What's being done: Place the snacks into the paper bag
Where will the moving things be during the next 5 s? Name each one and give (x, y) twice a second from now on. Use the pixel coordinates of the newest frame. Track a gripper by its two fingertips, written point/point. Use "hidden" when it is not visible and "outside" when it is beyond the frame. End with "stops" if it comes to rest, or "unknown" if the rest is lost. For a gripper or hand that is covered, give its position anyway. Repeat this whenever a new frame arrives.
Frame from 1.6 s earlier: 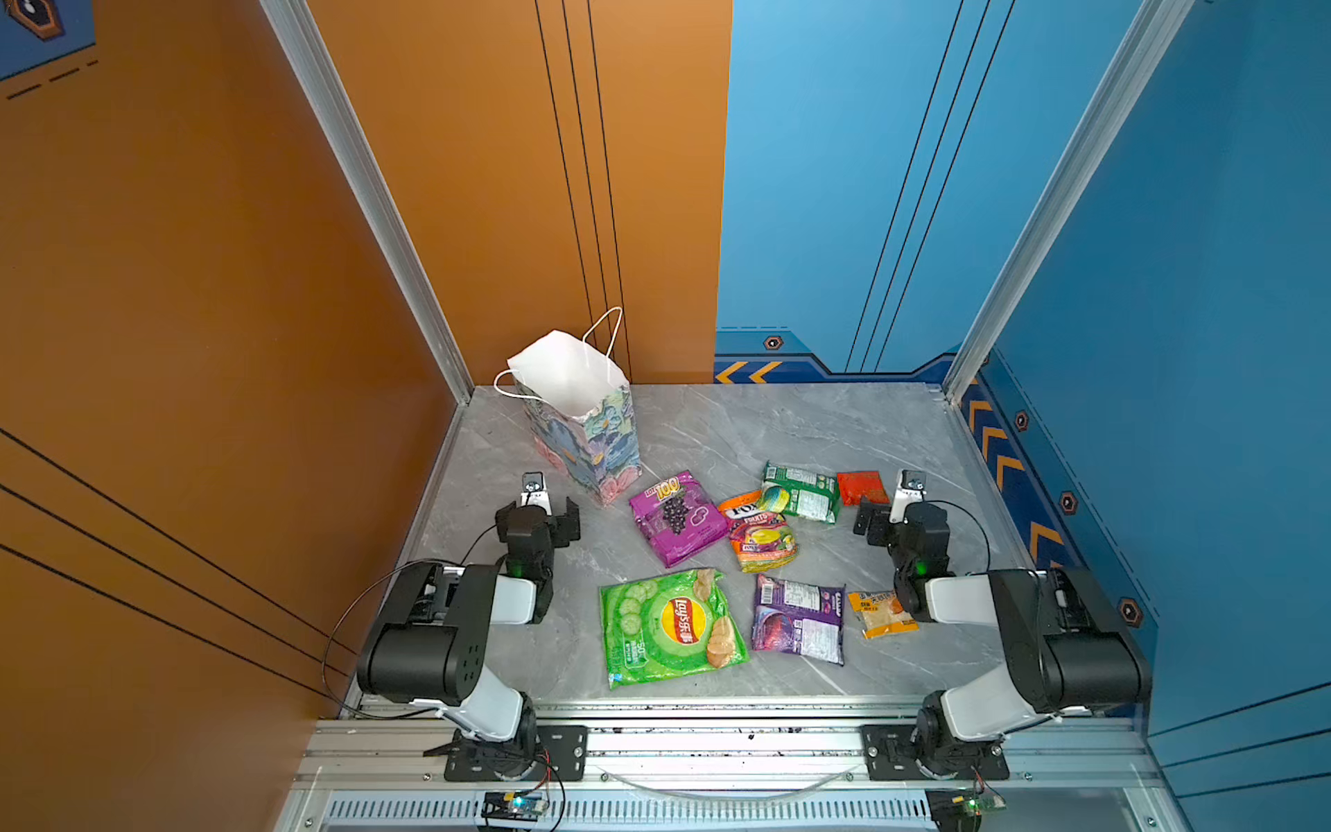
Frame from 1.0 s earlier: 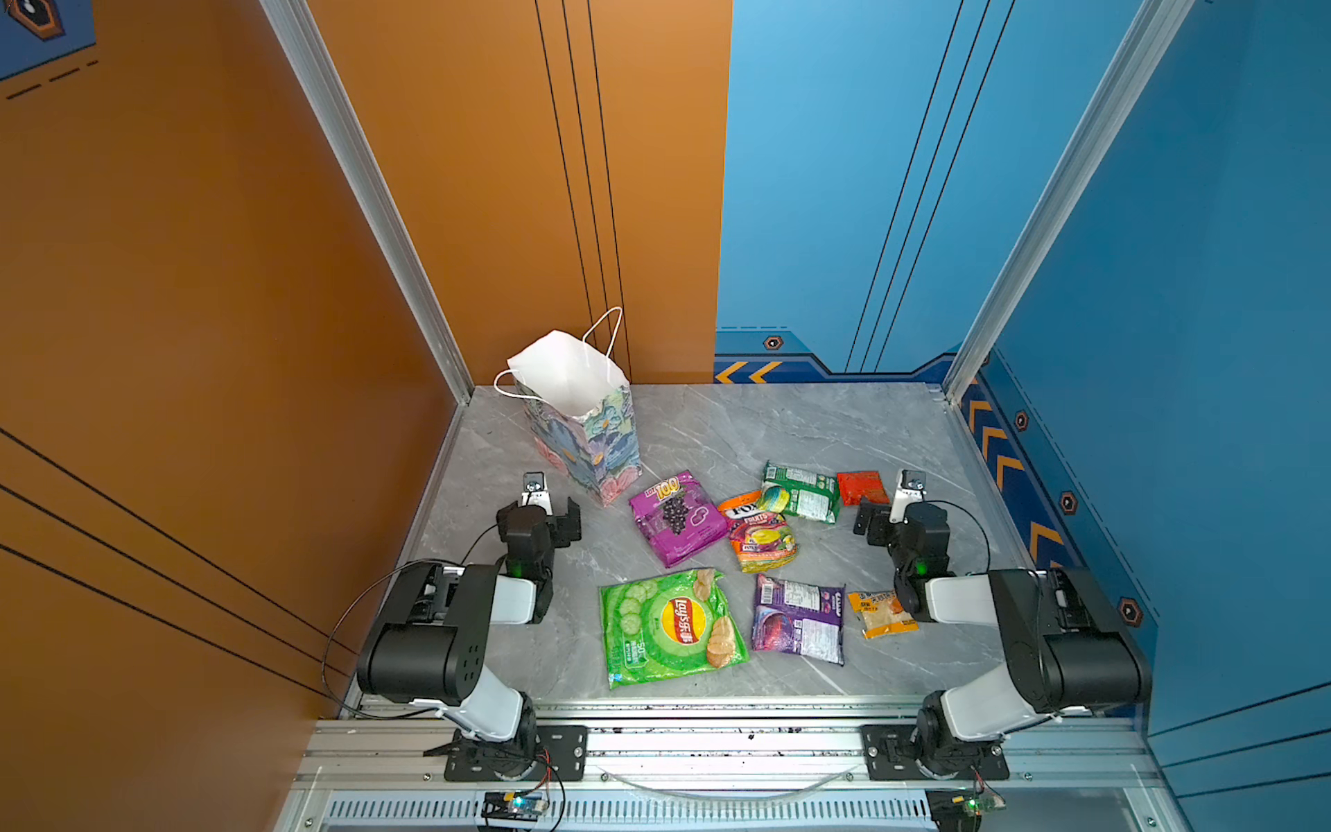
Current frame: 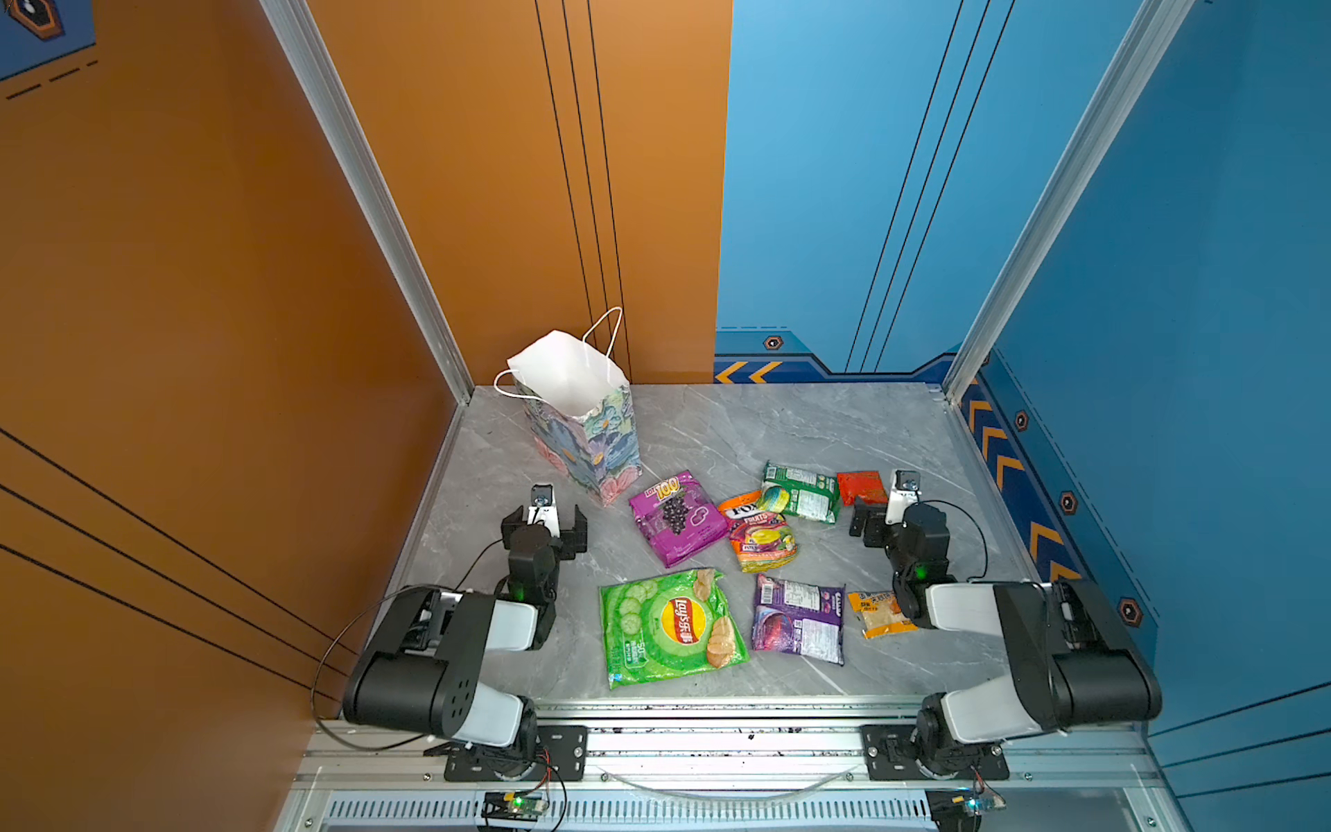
floral paper bag: (580, 416) (580, 416) (580, 416) (580, 416) (580, 416) (575, 414) (567, 429) (563, 461) (569, 478) stops
green Lay's chip bag: (672, 626) (672, 626) (672, 626) (672, 626) (672, 626) (672, 626) (672, 626) (672, 626) (672, 626) (670, 626) (691, 586)
robot's left gripper: (527, 508)/(577, 509) (516, 459)/(571, 448) (479, 509)/(520, 473) (548, 448)/(592, 416) (534, 428)/(566, 397) (544, 418)/(557, 408) (528, 416)/(528, 416) (522, 462)/(522, 462) (531, 471)/(531, 471) stops
robot's right gripper: (857, 499)/(909, 502) (869, 463)/(921, 469) (920, 469)/(956, 499) (877, 471)/(921, 491) (869, 481)/(916, 499) (859, 480)/(907, 501) (815, 489)/(865, 504) (732, 549)/(783, 548) (704, 607)/(747, 602) (709, 613)/(721, 612) (708, 583)/(709, 583)

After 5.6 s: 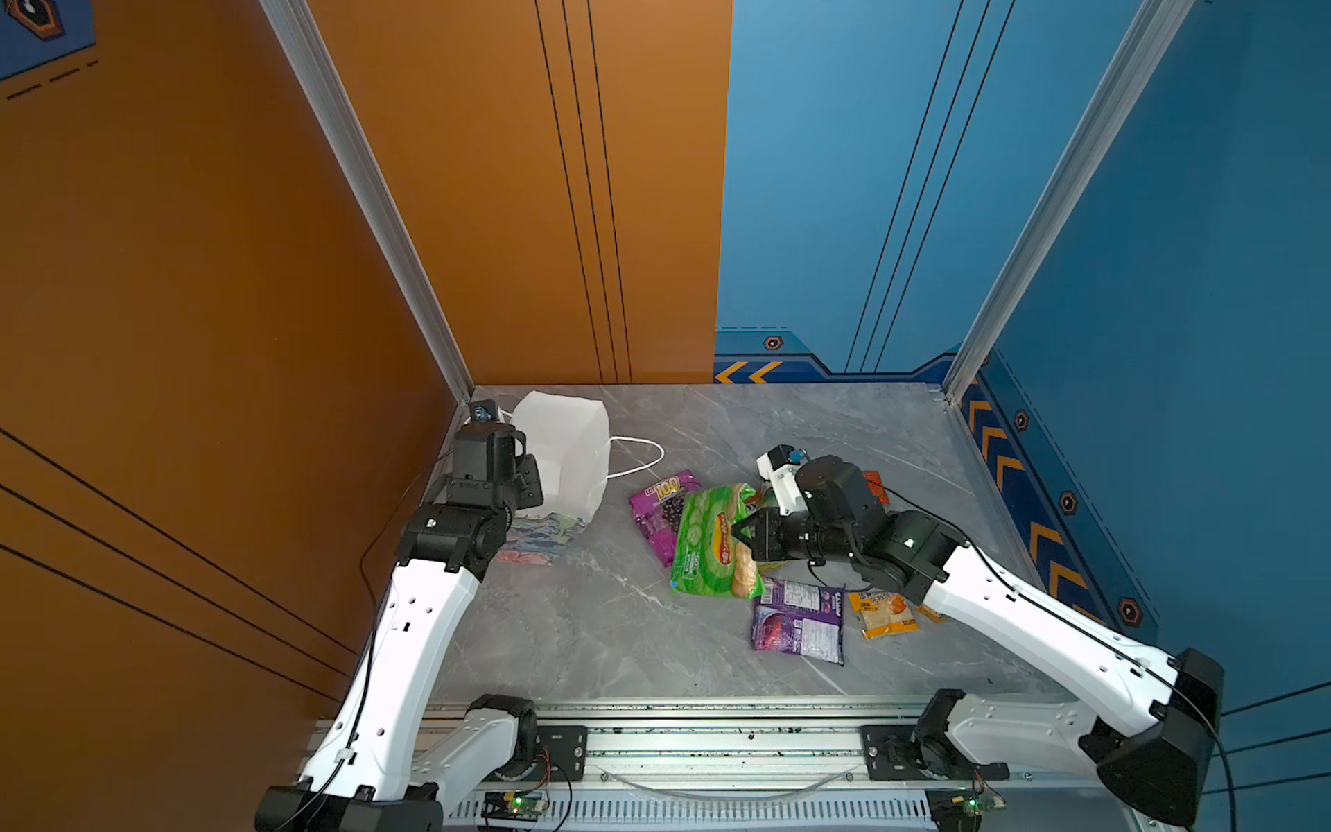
floral paper bag: (553, 476) (561, 479) (571, 481) (574, 483) (581, 480) (591, 479) (598, 480) (604, 482) (610, 481) (603, 486) (592, 485)
green Lay's chip bag: (715, 541) (742, 471) (722, 423) (647, 450) (633, 468) (631, 479) (628, 483) (629, 483) (626, 493) (617, 504) (605, 502)
robot's left gripper: (511, 469)/(511, 469) (524, 469)/(524, 469) (538, 470)/(538, 470) (546, 471)/(546, 471) (549, 470)/(549, 470) (558, 469)/(558, 469) (569, 470)/(569, 470) (577, 472)/(577, 472) (584, 473)/(584, 473) (571, 471)/(571, 471) (555, 469)/(555, 469)
robot's right gripper: (733, 531)/(734, 531) (762, 453)/(763, 453) (729, 411)/(730, 410) (657, 436)/(658, 436) (641, 455)/(642, 455) (648, 462)/(649, 462) (645, 466)/(645, 467) (632, 458)/(633, 458) (636, 463)/(637, 463) (632, 489)/(635, 489) (613, 468)/(632, 473)

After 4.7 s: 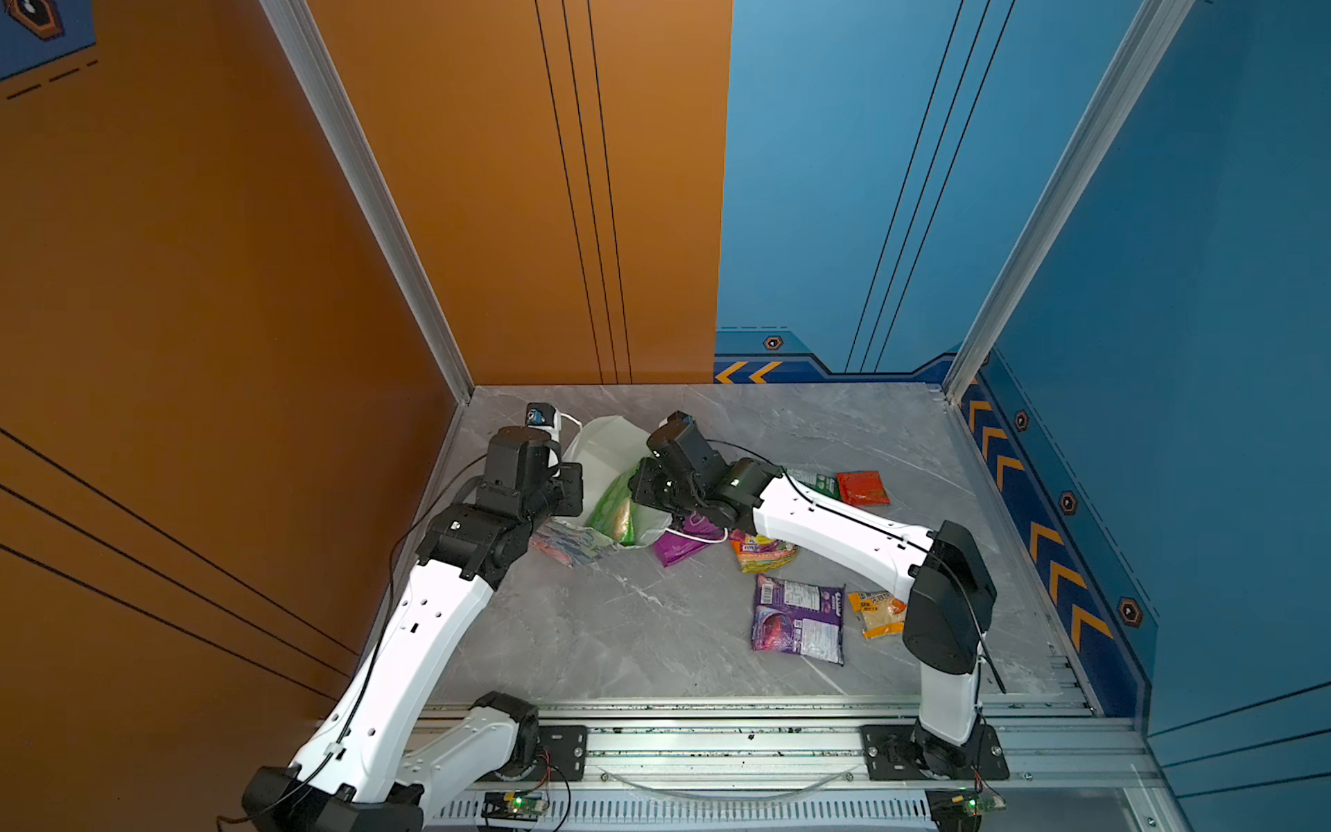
floral paper bag: (599, 489) (589, 483) (578, 484) (567, 486) stops
green Lay's chip bag: (613, 508) (601, 499) (589, 495) (577, 491) stops
magenta grape candy pouch: (684, 518) (682, 518) (680, 517) (679, 516) (678, 517) (678, 516) (670, 517) (660, 520) (654, 522) (656, 523) (653, 547)
robot's left gripper: (565, 470)/(565, 471) (546, 469)/(547, 469) (532, 470)/(532, 470) (521, 480)/(522, 480) stops
robot's right gripper: (629, 483)/(638, 486) (617, 461)/(637, 465) (702, 463)/(743, 467) (702, 500)/(745, 499) (665, 542)/(708, 533) (683, 528)/(727, 520) (674, 535)/(713, 525) (638, 583)/(668, 569) (670, 487)/(701, 482) (662, 502)/(697, 493) (669, 570)/(700, 555)

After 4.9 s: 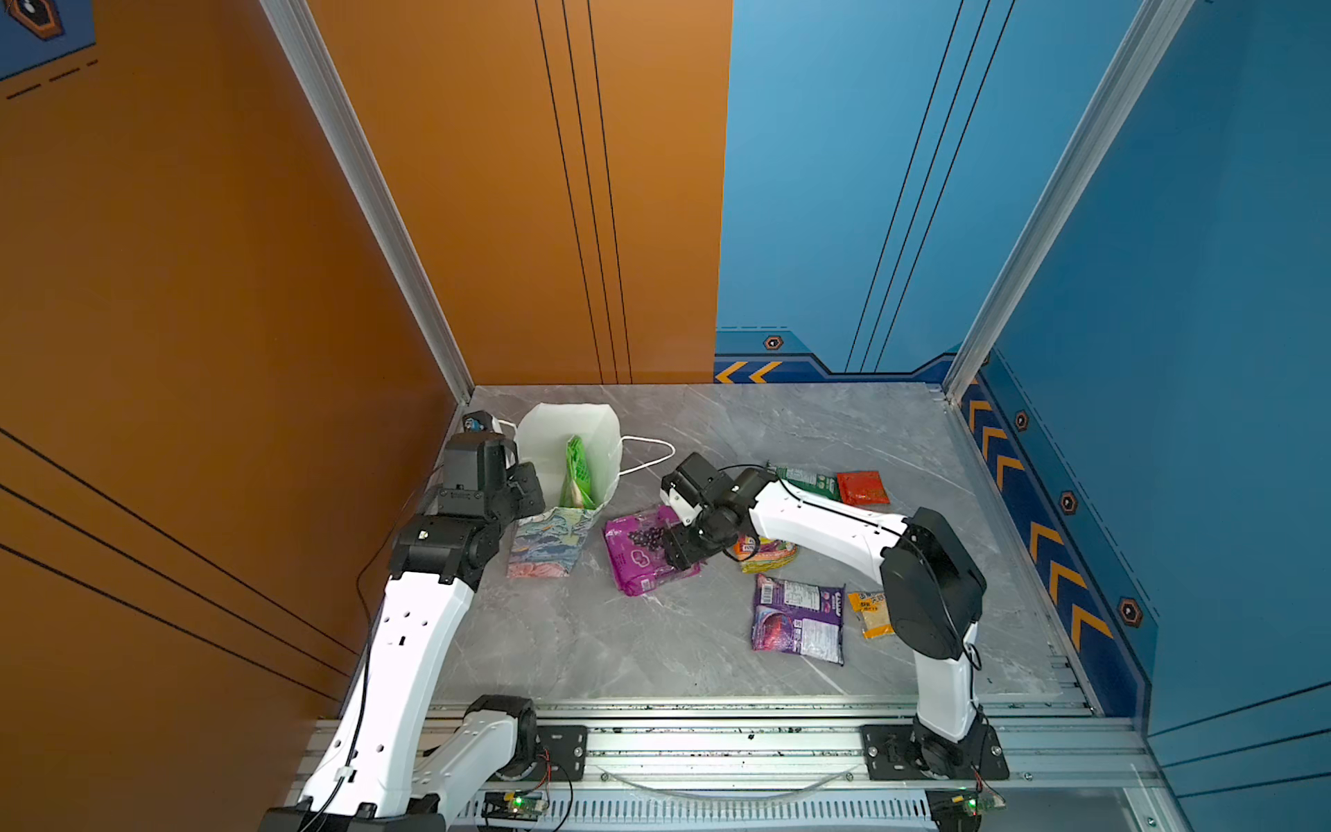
floral paper bag: (564, 487) (564, 487) (563, 487) (562, 487) (562, 487) (566, 491) (579, 496) (596, 494) (611, 495) (623, 497) (632, 497)
green Lay's chip bag: (574, 491) (574, 491) (573, 491) (572, 491) (573, 492) (576, 498) (583, 507) (598, 507) (613, 506) (625, 508) (636, 511)
magenta grape candy pouch: (653, 547) (653, 548) (652, 549) (655, 551) (673, 548) (702, 528) (731, 500) (750, 458) (729, 438) (691, 442) (669, 456)
robot's left gripper: (519, 479)/(519, 479) (518, 479)/(518, 479) (519, 479)/(519, 479) (517, 481)/(517, 481) (516, 481)/(516, 481) (512, 480)/(512, 480) (529, 476)/(529, 476) (556, 465)/(556, 465) (578, 456)/(578, 456) (591, 451)/(591, 451) (601, 452)/(601, 452)
robot's right gripper: (668, 560)/(699, 546) (674, 525)/(712, 521) (668, 536)/(693, 538) (676, 539)/(678, 540) (697, 540)/(698, 541) (717, 507)/(718, 508) (748, 486)/(749, 487) (772, 454)/(773, 455) (766, 415)/(766, 416) (701, 440)/(701, 440) (678, 443)/(679, 444)

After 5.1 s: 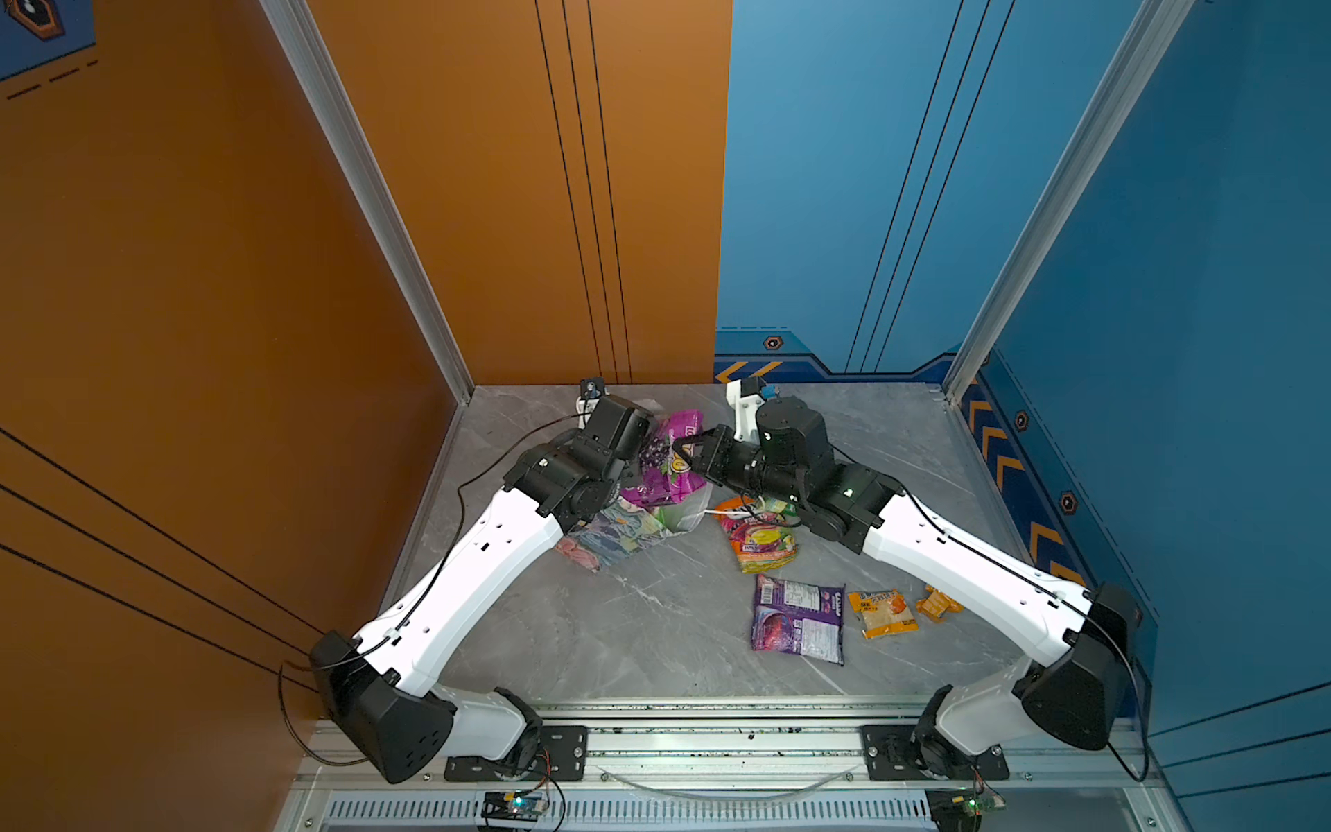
green Lay's chip bag: (638, 512) (652, 517) (661, 521) (658, 525) (654, 526) (649, 522) (650, 520) (662, 520) (670, 516) (657, 499) (653, 493)
magenta grape candy pouch: (663, 460) (661, 475) (659, 485) (654, 495) (650, 499) (645, 492) (641, 495) (641, 501) (641, 503) (630, 510) (628, 508)
robot's left gripper: (607, 453)/(607, 453) (618, 461)/(618, 461) (620, 466)/(620, 466) (622, 470)/(622, 470) (624, 477)/(624, 477) (610, 469)/(611, 469) (619, 469)/(619, 469) (628, 468)/(629, 468) (623, 469)/(623, 469) (592, 465)/(592, 465) (587, 467)/(587, 467)
robot's right gripper: (675, 444)/(676, 444) (662, 454)/(663, 454) (658, 475)/(659, 475) (648, 487)/(648, 487) (639, 489)/(640, 489) (639, 487)/(639, 487) (631, 500)/(632, 500) (636, 495)/(636, 495) (617, 479)/(636, 484) (641, 451)/(671, 452) (769, 460)/(805, 465)

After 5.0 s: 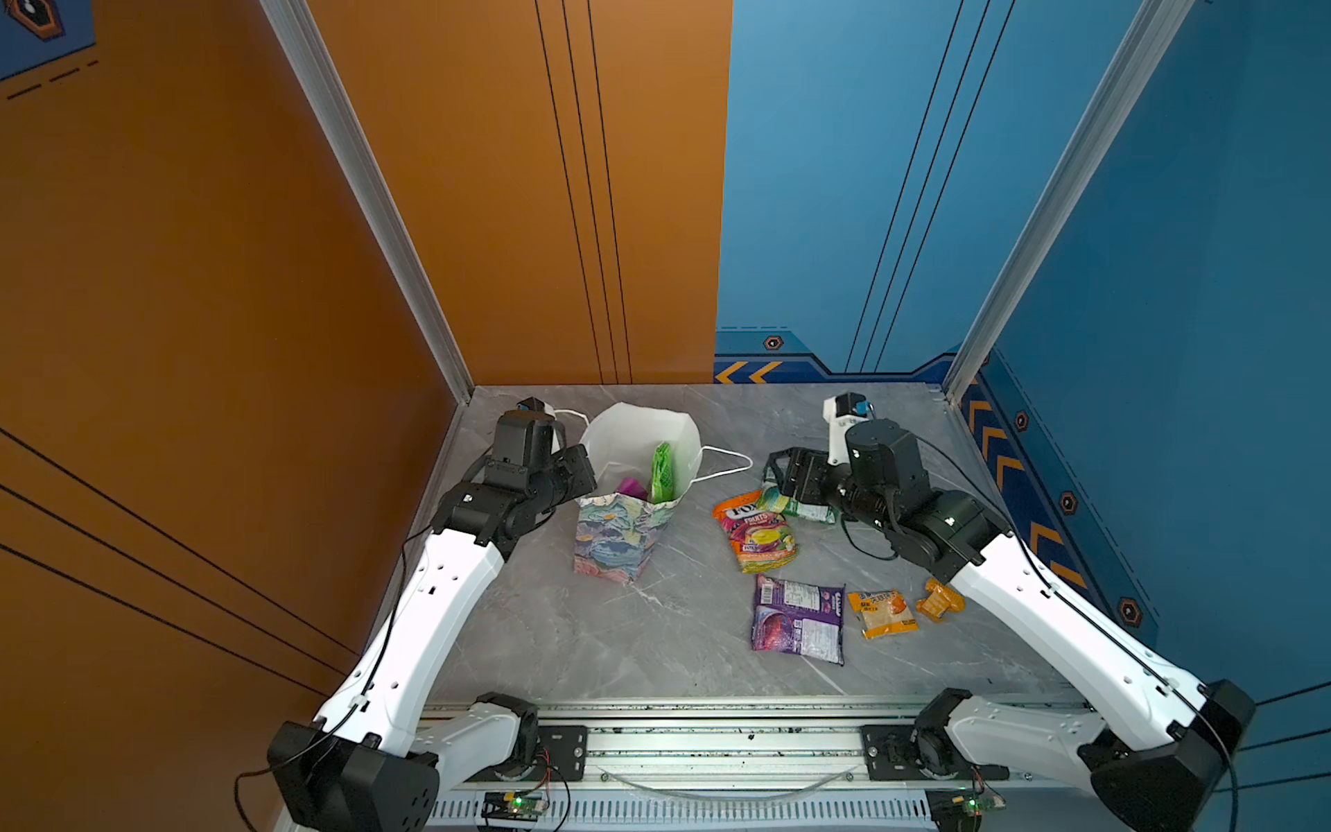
floral paper bag: (632, 489) (628, 491) (626, 493) (626, 493) (626, 493) (626, 493) (626, 493) (624, 493) (627, 493) (651, 495) (668, 497)
green Lay's chip bag: (653, 493) (647, 489) (647, 491) (647, 491) (647, 491) (647, 491) (647, 491) (645, 491) (646, 489) (665, 498) (681, 508)
purple and white snack pouch: (799, 618) (799, 618) (779, 615) (747, 609) (747, 609) (745, 607) (745, 607) (758, 591) (778, 543) (802, 478) (795, 435)
robot's left gripper: (587, 467)/(587, 467) (587, 475)/(587, 475) (579, 474)/(579, 474) (578, 475)/(578, 475) (578, 475)/(578, 475) (578, 475)/(578, 475) (578, 475)/(578, 475) (576, 475)/(577, 475) (581, 477)/(581, 477) (609, 473)/(609, 473) (636, 465)/(636, 465)
robot's right gripper: (769, 460)/(805, 465) (827, 553)/(868, 574) (813, 600)/(853, 625) (753, 591)/(793, 608) (769, 617)/(802, 628) (767, 621)/(780, 625) (774, 617)/(776, 618) (777, 593)/(779, 593) (792, 542)/(794, 542) (825, 474)/(827, 475) (812, 430)/(814, 430)

